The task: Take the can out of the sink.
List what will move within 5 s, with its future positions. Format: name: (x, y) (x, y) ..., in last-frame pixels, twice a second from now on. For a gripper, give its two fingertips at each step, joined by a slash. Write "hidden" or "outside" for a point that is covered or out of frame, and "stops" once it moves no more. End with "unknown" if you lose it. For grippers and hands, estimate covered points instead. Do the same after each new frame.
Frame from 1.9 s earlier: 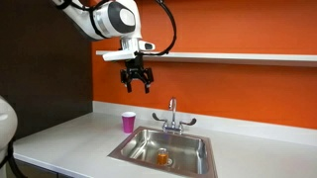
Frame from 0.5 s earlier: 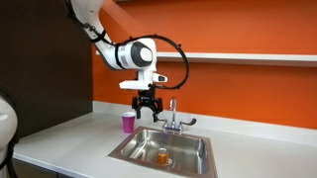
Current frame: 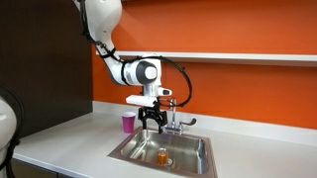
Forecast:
orange soda can: (162, 159) (162, 159) (162, 159) (162, 159) (162, 159) (162, 159) (162, 159) (162, 159) (162, 159) (163, 158) (163, 148)
gripper: (161, 133)/(145, 129) (162, 142)/(147, 138) (164, 148)/(149, 144) (166, 152)/(151, 148) (168, 156)/(153, 151) (169, 158)/(155, 153) (170, 159)/(155, 154) (171, 159)/(157, 155) (169, 160)/(159, 157) (168, 159)/(159, 156) (170, 148)/(161, 145)

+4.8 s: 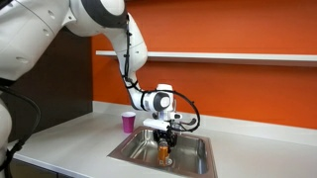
orange soda can: (163, 153) (163, 141) (152, 132) (140, 124) (126, 118) (114, 119) (106, 122) (102, 129) (100, 133) stops
gripper: (169, 153)/(160, 150) (169, 141)/(160, 138) (162, 130)/(152, 129) (147, 121)/(137, 121) (133, 116)/(122, 116) (120, 115)/(109, 116) (113, 118)/(101, 119) (108, 126)/(97, 126) (107, 129)/(96, 130) stops

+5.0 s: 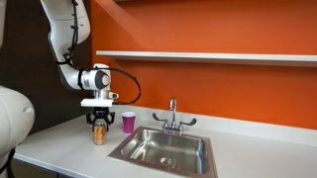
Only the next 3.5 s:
gripper: (107, 130)/(95, 131) (110, 129)/(93, 130) (111, 126)/(94, 127) (112, 121)/(95, 122) (115, 115)/(98, 116) (122, 112)/(106, 112) (133, 114)/(117, 114) (136, 117)/(119, 116)

